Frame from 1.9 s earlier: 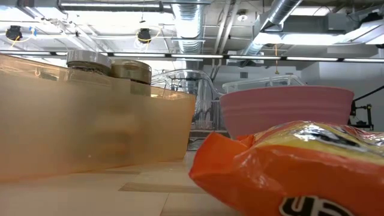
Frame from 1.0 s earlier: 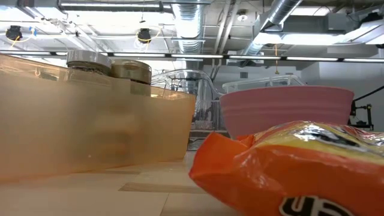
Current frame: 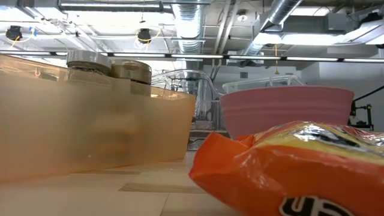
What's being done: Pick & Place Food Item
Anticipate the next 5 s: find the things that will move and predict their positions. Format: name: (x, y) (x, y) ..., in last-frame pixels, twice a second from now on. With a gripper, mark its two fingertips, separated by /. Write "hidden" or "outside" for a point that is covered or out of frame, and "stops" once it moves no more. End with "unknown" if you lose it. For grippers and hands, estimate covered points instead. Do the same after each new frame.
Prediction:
red ramen packet: hidden hidden (367, 90) (365, 90) (364, 90) (360, 89) (353, 88) (347, 87) hidden (260, 9) (258, 44)
orange ramen packet: (303, 172) (302, 175) (301, 178) stops
robot's right gripper: outside outside outside outside outside outside outside outside outside outside (253, 43)/(253, 43)

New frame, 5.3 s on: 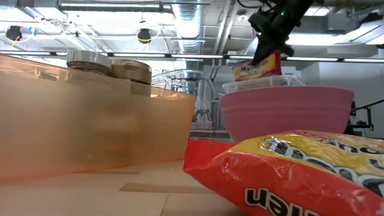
red ramen packet: (257, 70) (264, 92) (260, 82) (271, 91) hidden hidden hidden hidden hidden hidden hidden
robot's right gripper: (253, 64)/(253, 64) (261, 84)/(261, 84) (255, 77)/(255, 77) (261, 86)/(261, 86) (265, 99)/(265, 99) (257, 108)/(257, 108) (258, 102)/(259, 103) (255, 90)/(259, 93) (271, 22)/(271, 31) outside outside

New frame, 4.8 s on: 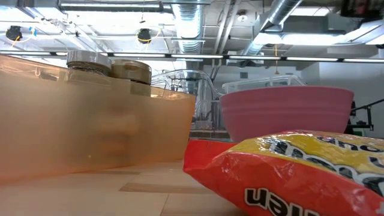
orange ramen packet: (299, 177) (299, 177) (299, 177) (299, 177) (306, 173) (344, 155) (367, 161) (363, 161) (363, 161) (372, 161) (374, 161)

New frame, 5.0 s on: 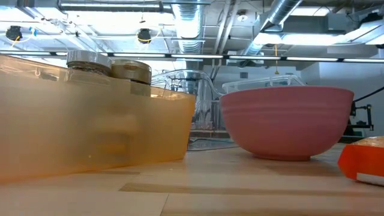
orange ramen packet: (374, 161) (374, 161) (374, 161) (370, 158) (366, 155) (363, 153) (363, 153) (363, 152) (367, 152) (379, 141) (368, 61)
pink bowl: (287, 121) (287, 121) (287, 121) (284, 121) (281, 121) stops

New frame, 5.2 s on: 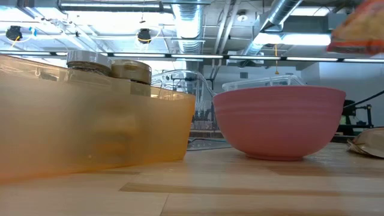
orange ramen packet: (363, 29) (311, 31) (278, 58) hidden hidden hidden hidden hidden hidden hidden hidden
robot's right gripper: outside (314, 16)/(314, 16) (282, 43)/(282, 43) (275, 67)/(275, 67) (275, 80)/(275, 80) (277, 85)/(277, 85) (280, 92)/(280, 92) (277, 95)/(277, 95) (278, 95)/(277, 95) (276, 81)/(275, 81) (252, 33)/(252, 36)

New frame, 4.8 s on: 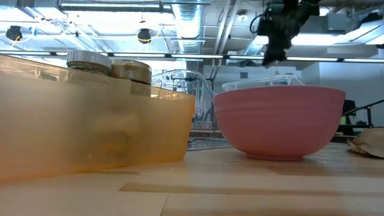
robot's left gripper: outside outside outside outside (120, 47)/(125, 44) (98, 100)/(105, 97) (97, 124)/(108, 117) (95, 134)/(106, 128) (96, 140)/(103, 136) (100, 136)/(101, 136) (113, 112)/(113, 112)
robot's right gripper: (263, 64)/(263, 65) outside outside outside outside outside outside outside outside outside outside

